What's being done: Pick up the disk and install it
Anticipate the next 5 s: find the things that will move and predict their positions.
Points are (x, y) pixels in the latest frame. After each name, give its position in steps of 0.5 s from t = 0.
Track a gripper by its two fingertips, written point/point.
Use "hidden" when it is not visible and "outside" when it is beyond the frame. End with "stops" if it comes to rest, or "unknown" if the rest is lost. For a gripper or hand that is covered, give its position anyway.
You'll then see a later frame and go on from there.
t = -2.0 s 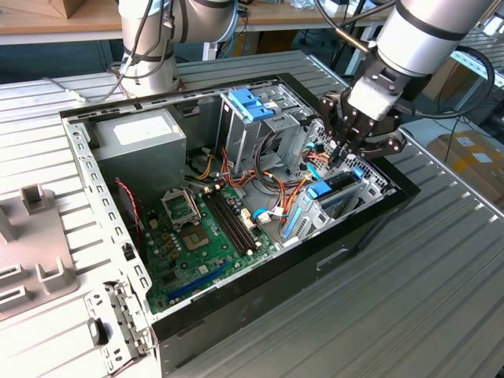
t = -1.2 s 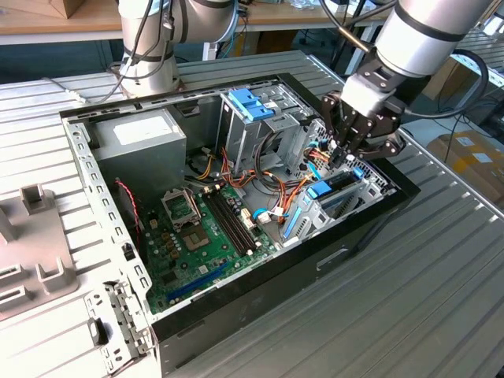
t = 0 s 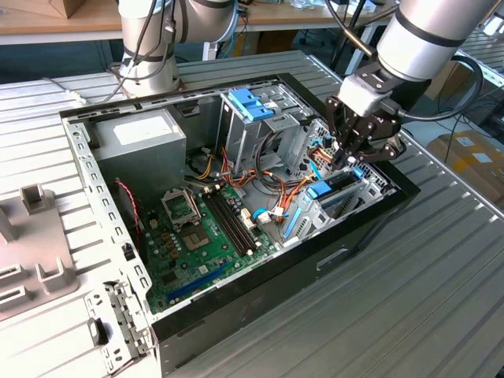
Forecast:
black power connector with coloured wires: (334, 164) (334, 164) (334, 164) (335, 165) (338, 167) (341, 169) stops
gripper: (340, 160)/(343, 163) (340, 161)/(343, 164) (341, 161)/(344, 164) (341, 161)/(344, 164) (345, 165)/(348, 168) stops

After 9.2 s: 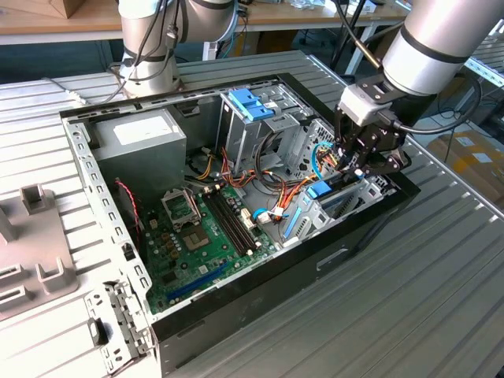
gripper: (343, 166)/(352, 176) (345, 164)/(353, 174) (348, 158)/(357, 168) (353, 160)/(355, 162) (354, 161)/(354, 161) (354, 161)/(354, 162) (352, 164)/(352, 164) (350, 167)/(350, 167) (349, 169)/(349, 169) (350, 168)/(350, 168) (353, 165)/(353, 166)

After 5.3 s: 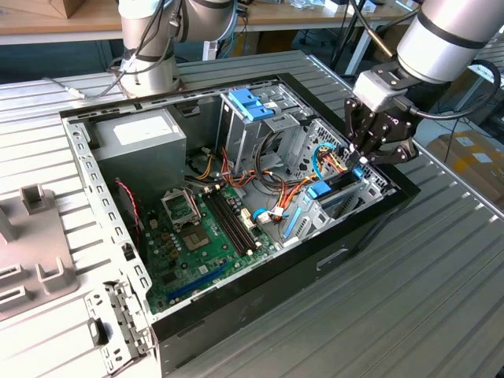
gripper: (355, 163)/(356, 164) (359, 161)/(360, 161) (365, 157)/(365, 157) (371, 154)/(371, 154) (376, 151)/(377, 151) stops

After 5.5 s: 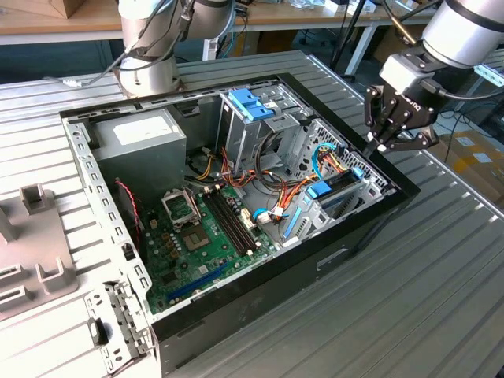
gripper: (371, 153)/(371, 153) (366, 154)/(366, 155) (366, 154)/(366, 155) (359, 147)/(373, 162) (359, 147)/(372, 161) (355, 144)/(368, 158) (350, 144)/(363, 159) (345, 141)/(358, 155) (341, 142)/(354, 156) (337, 143)/(350, 157) (337, 140)/(350, 154)

